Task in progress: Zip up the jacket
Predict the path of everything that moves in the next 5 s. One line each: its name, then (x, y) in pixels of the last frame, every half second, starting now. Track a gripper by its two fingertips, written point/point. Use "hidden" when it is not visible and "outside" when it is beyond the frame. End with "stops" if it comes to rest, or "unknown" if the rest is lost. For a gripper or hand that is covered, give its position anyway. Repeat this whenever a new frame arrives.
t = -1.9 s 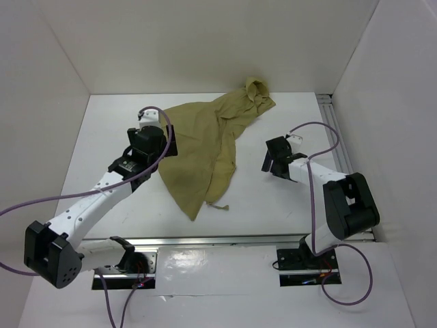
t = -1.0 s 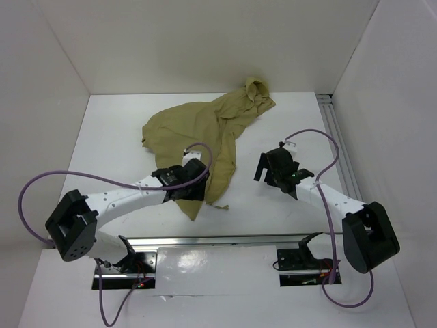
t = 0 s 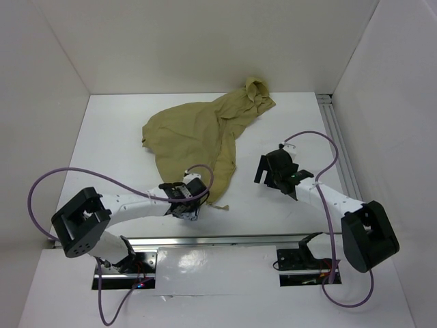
robot's left gripper: (184, 214)/(194, 216) (195, 206)/(195, 206) (194, 188)/(194, 188) (190, 184)/(190, 184) (183, 181)/(183, 181) (176, 173)/(176, 173) (179, 171)/(179, 171) (186, 174)/(186, 174) (189, 173)/(189, 173) (194, 172)/(194, 172) (199, 177)/(199, 177)
robot's right gripper: (259, 178)/(279, 183) (242, 188)/(262, 190) (213, 193)/(229, 196) (225, 193)/(225, 193) (267, 184)/(267, 184) (232, 169)/(233, 168) (227, 173)/(233, 172) (225, 195)/(232, 193) (225, 194)/(230, 193) (229, 187)/(229, 187) (228, 192)/(228, 192)

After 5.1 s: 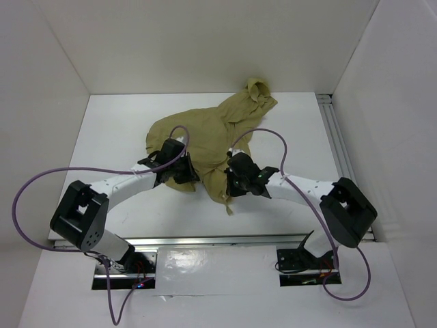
robot's left gripper: (198, 178)/(198, 178) (200, 180)/(200, 180) (201, 182)/(201, 182) (199, 179)/(199, 179) (205, 176)/(205, 176) (209, 182)/(209, 182) stops
robot's right gripper: (228, 193)/(228, 193) (224, 199)/(230, 198) (225, 198)/(226, 198) (228, 192)/(228, 192) (229, 189)/(229, 189) (220, 185)/(220, 185) stops

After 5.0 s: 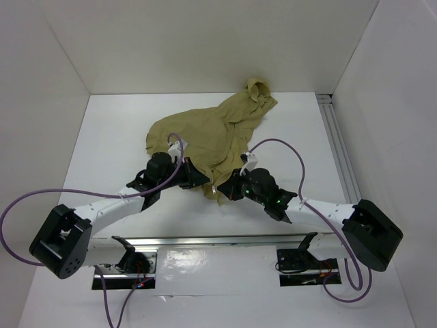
robot's right gripper: (218, 187)/(218, 187) (217, 187)/(217, 187) (217, 186)/(217, 186) (217, 183)/(217, 183) (218, 178)/(218, 178) (222, 189)/(222, 189) (219, 191)/(219, 191) (219, 190)/(219, 190) stops

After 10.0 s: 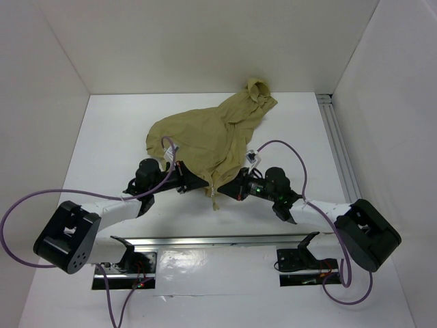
robot's left gripper: (208, 183)/(208, 183) (208, 183)/(208, 183) (208, 183)/(208, 183) (204, 185)/(204, 185) (202, 188)/(202, 188) (202, 189)/(202, 189) (202, 189)/(202, 189) (202, 190)/(202, 190) (202, 190)/(202, 190) (209, 187)/(209, 187) (212, 189)/(212, 189)
robot's right gripper: (218, 188)/(218, 188) (218, 188)/(218, 188) (218, 188)/(218, 188) (219, 186)/(219, 186) (224, 196)/(225, 196) (217, 196)/(224, 195) (214, 198)/(220, 197) (216, 198)/(218, 198) (217, 198)/(217, 198) (227, 190)/(227, 190) (223, 186)/(223, 186)

